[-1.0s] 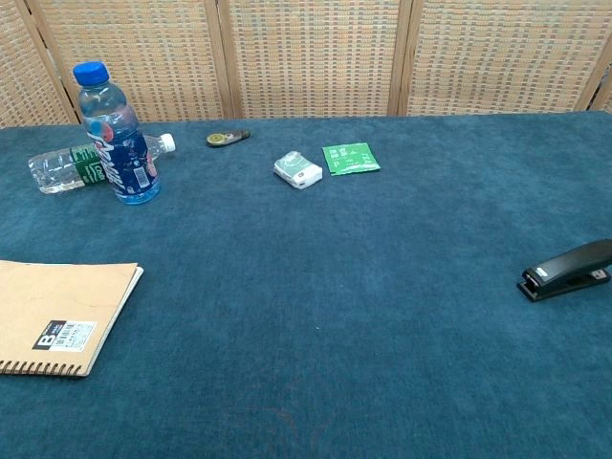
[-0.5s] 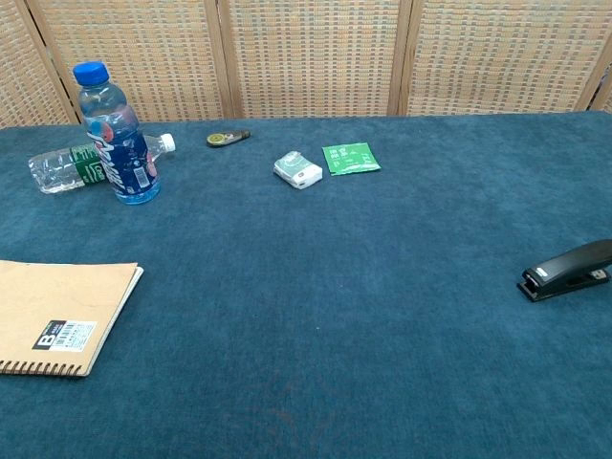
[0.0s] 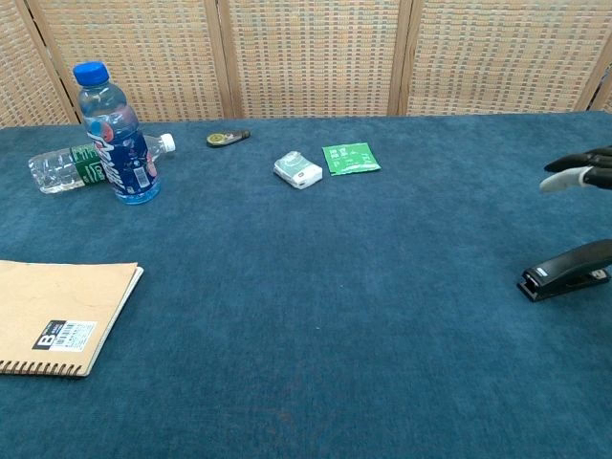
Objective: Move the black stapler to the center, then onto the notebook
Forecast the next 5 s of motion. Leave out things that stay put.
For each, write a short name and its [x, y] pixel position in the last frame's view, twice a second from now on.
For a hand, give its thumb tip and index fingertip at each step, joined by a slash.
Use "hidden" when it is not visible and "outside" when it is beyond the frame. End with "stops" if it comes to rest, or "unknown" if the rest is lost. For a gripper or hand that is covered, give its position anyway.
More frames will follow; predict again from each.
black stapler: [568, 271] [568, 271] [544, 246] [415, 193] [270, 199] [251, 253] [252, 260] stops
right robot hand: [610, 251]/[541, 187] [576, 301]/[506, 243] [528, 261]/[501, 241] [396, 211]/[368, 193] [248, 217]/[226, 202] [235, 270]/[201, 243] [252, 267]/[185, 205] outside outside outside outside
left robot hand: outside outside outside outside outside outside outside outside [70, 226]/[173, 146] [188, 240]/[286, 238] [221, 263]/[319, 301]

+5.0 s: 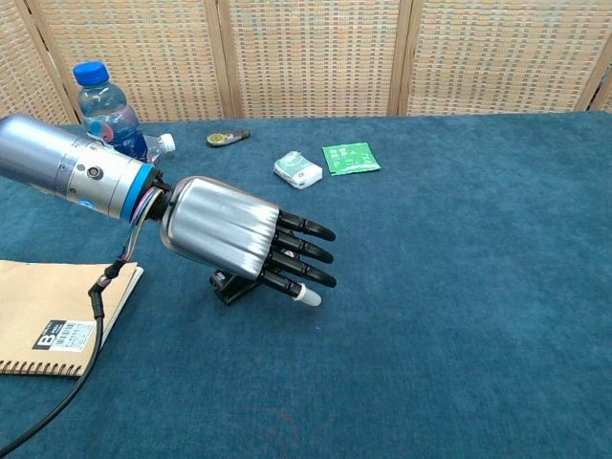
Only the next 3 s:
black stapler: [254, 263] [254, 263] [236, 255] [173, 219] [49, 270] [26, 301] [32, 302]
left robot hand: [221, 263]/[319, 301] [219, 261]/[313, 296] [213, 256]/[256, 272] [137, 218]/[185, 223] [8, 272]/[55, 266] [2, 302]/[30, 294] [0, 274]/[112, 258]

